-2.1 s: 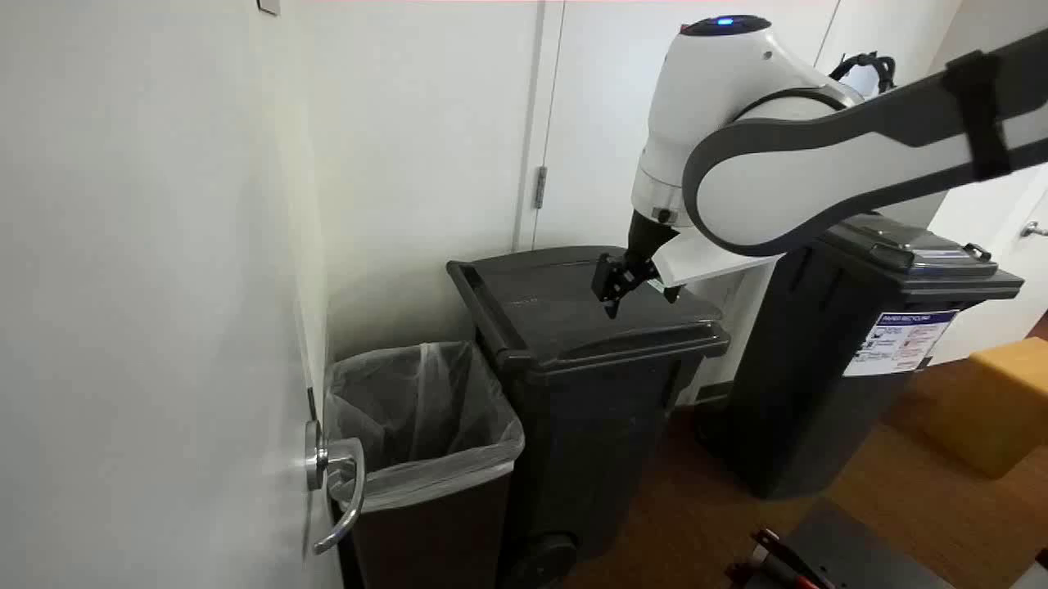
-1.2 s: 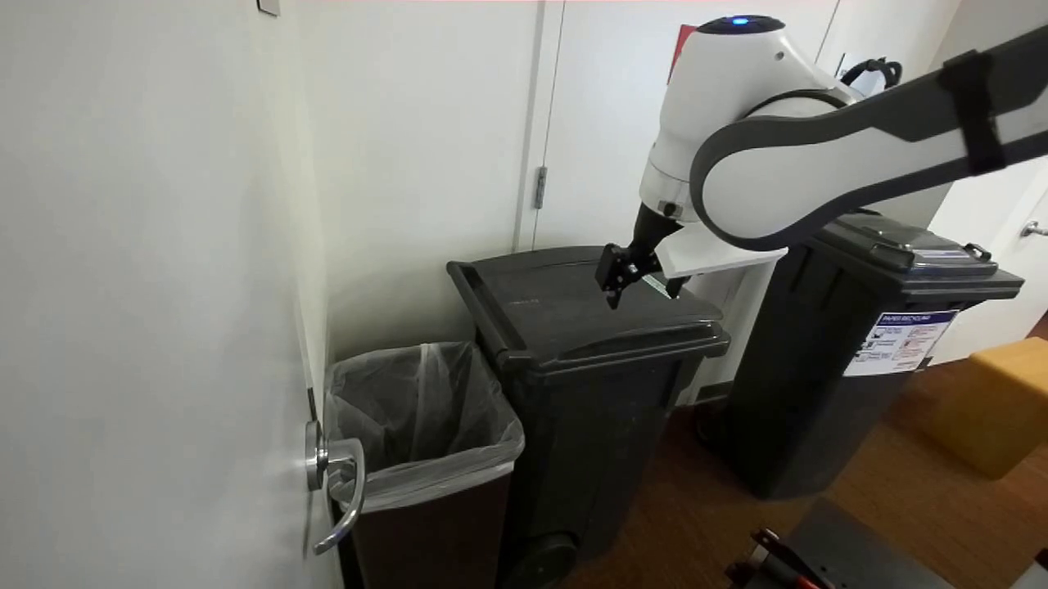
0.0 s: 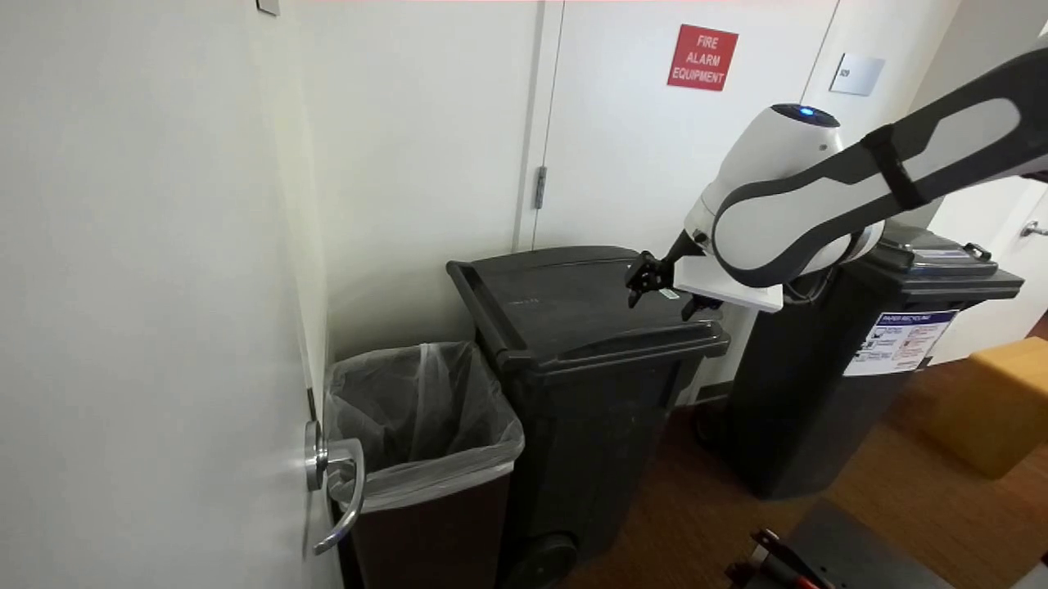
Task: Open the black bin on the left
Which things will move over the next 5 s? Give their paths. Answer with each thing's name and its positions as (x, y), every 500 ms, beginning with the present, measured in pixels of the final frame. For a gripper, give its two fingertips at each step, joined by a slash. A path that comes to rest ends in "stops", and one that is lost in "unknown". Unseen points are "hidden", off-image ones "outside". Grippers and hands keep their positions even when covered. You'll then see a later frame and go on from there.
gripper: (682, 314)/(634, 302) (680, 318)/(640, 294) (687, 314)/(650, 287) (696, 314)/(663, 281) (699, 316)/(673, 277) (702, 316)/(675, 278) (729, 257)/(704, 221) (734, 257)/(716, 224) (728, 263)/(710, 230) (724, 262)/(714, 229) (695, 297)/(692, 262)

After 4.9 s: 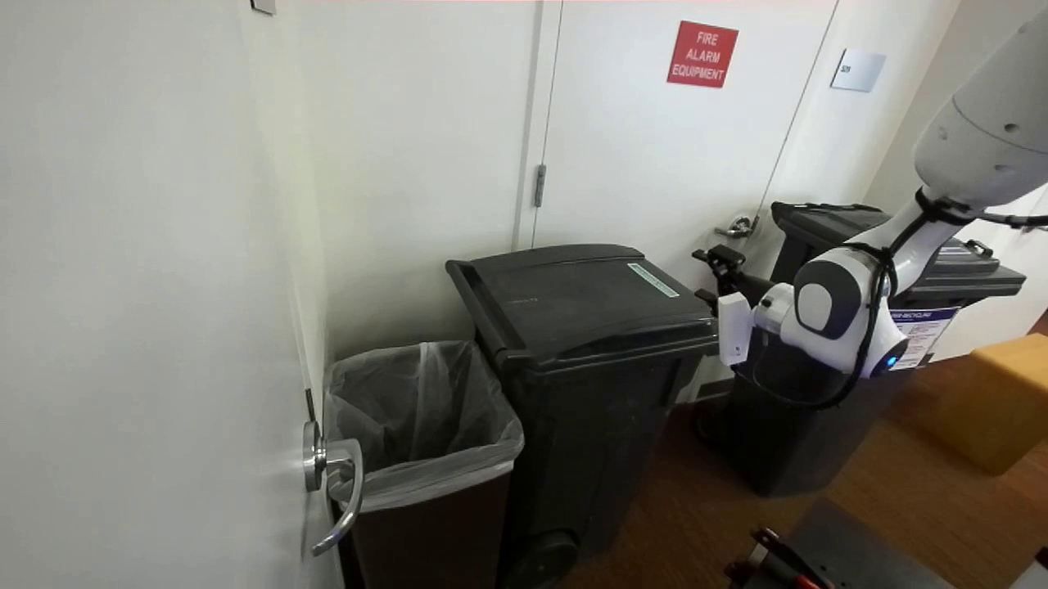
gripper: (700, 293)/(697, 257) (691, 302)/(687, 267) (686, 310)/(690, 275) (677, 336)/(688, 300) (676, 328)/(690, 294) (681, 322)/(694, 288) (679, 320)/(691, 286) (665, 321)/(675, 287) (664, 322)/(672, 292) (662, 320)/(664, 309) (663, 318)/(663, 315)

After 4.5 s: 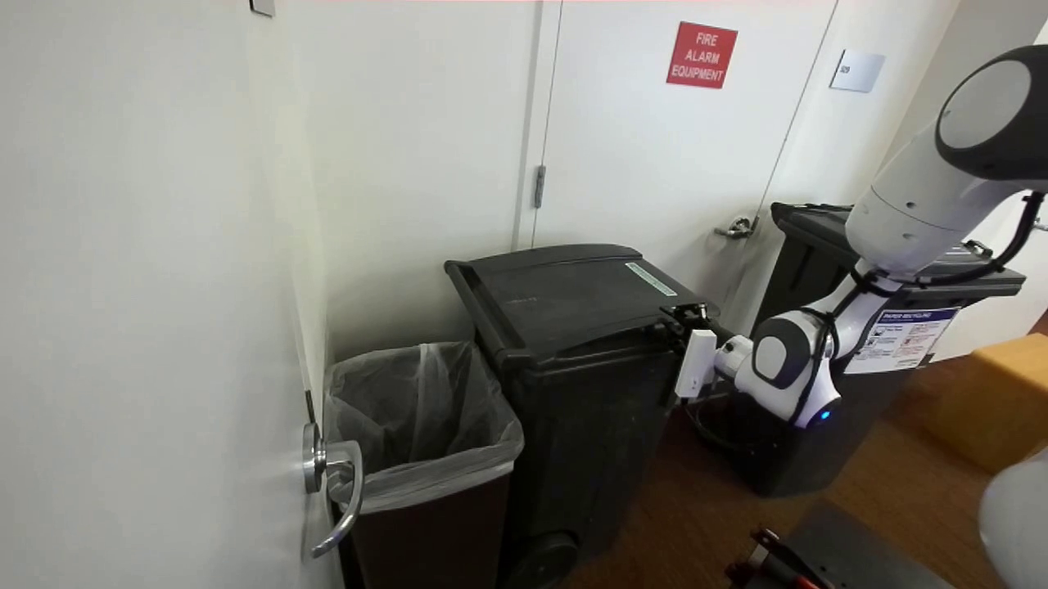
black bin lid with green label: (583, 299) (584, 297) (584, 295) (585, 290) (586, 283) (586, 275) (586, 269) (585, 269) (583, 270) stops
gripper: (662, 319)/(664, 310) (663, 318)/(663, 314) (665, 309)/(665, 305) (663, 290)/(664, 286) (664, 282)/(665, 278) (670, 274)/(671, 270) (701, 253)/(702, 249) (699, 252)/(700, 248) (697, 253)/(697, 249) (692, 260)/(693, 251) (688, 270)/(690, 241)

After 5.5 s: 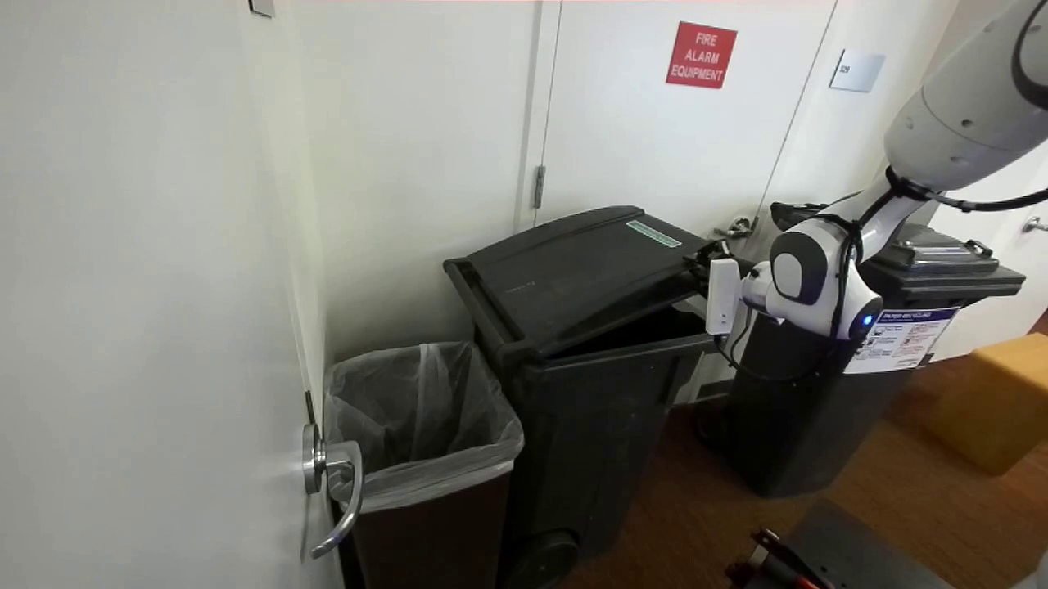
black bin lid with green label: (580, 276) (580, 272) (581, 263) (581, 250) (579, 241) (580, 241) (581, 245) (580, 243) (576, 232) (571, 221) (566, 213)
gripper: (687, 268)/(687, 258) (688, 263)/(688, 258) (688, 244)/(688, 239) (683, 219)/(682, 214) (676, 200)/(675, 195) (681, 209)/(679, 204) (682, 211)/(680, 206) (683, 212)/(681, 207) (672, 189)/(669, 184) (661, 171)/(658, 167) (654, 162)/(650, 158)

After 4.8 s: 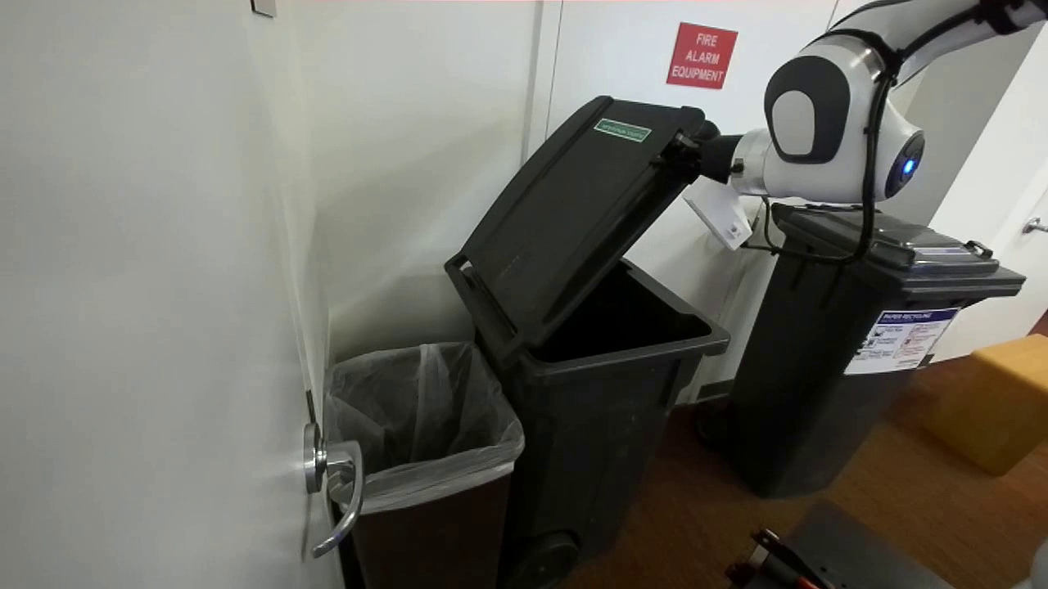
black bin lid with green label: (568, 216) (563, 208) (557, 201) (554, 196) (552, 195) (553, 195) (543, 186) (539, 183) (530, 178) (523, 174) (514, 171)
gripper: (657, 166)/(653, 162) (646, 154)/(642, 150) (632, 142)/(628, 139) (625, 136)/(620, 134) (624, 135)/(618, 132) (626, 137)/(620, 135) (609, 121)/(603, 119) (602, 114)/(596, 113) (592, 105)/(585, 105) (574, 97)/(566, 98) (555, 92)/(548, 93)

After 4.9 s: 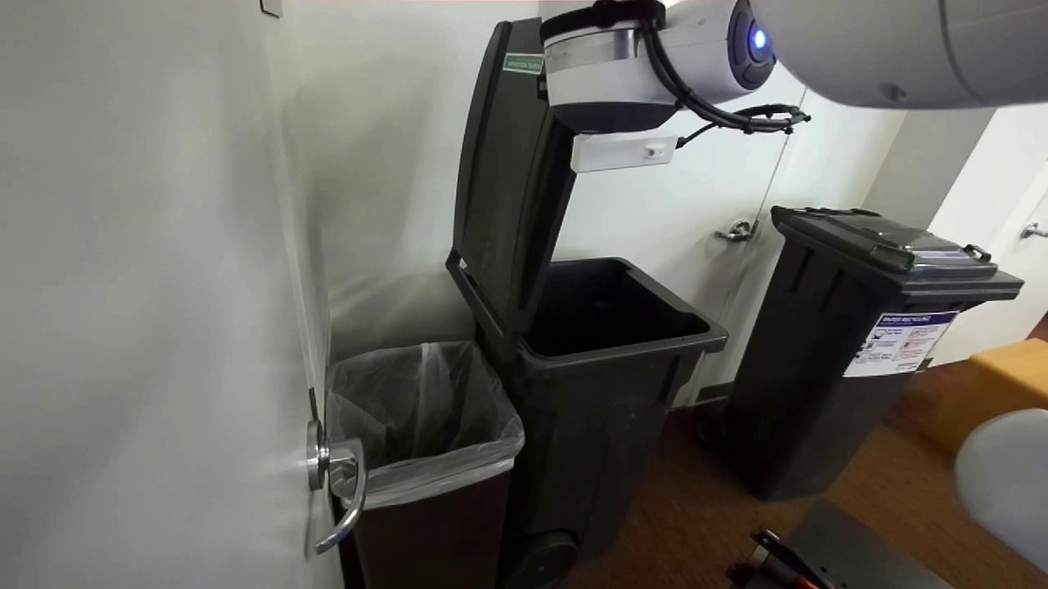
black bin lid with green label: (516, 172) (502, 165) (493, 162) (483, 161) (471, 161) (463, 162) (460, 163) (459, 164) (464, 162) stops
gripper: (560, 93)/(552, 94) (528, 86)/(521, 87) (516, 85)/(509, 86) (500, 87)/(494, 88) (478, 92)/(471, 94) (470, 94)/(463, 97) (466, 96)/(459, 98) (464, 96)/(457, 99) (473, 96)/(451, 106) (496, 97)/(447, 122) (485, 103)/(458, 117)

